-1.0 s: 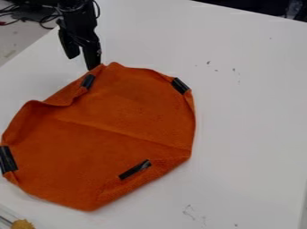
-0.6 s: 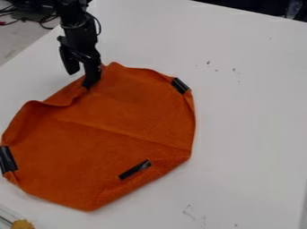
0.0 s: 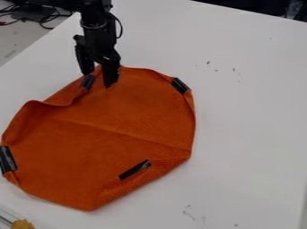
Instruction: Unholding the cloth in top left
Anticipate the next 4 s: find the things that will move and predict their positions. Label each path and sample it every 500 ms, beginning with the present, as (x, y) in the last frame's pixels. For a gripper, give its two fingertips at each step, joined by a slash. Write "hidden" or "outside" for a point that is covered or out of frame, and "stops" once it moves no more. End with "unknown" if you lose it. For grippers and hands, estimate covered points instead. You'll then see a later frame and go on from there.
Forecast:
black robot gripper: (89, 73)/(110, 86) (82, 81)/(104, 93) (78, 83)/(97, 91) (78, 83)/(90, 89) (82, 87)/(90, 90) (78, 85)/(93, 92) (81, 87)/(91, 91) (82, 86)/(88, 89) (78, 82)/(83, 85)

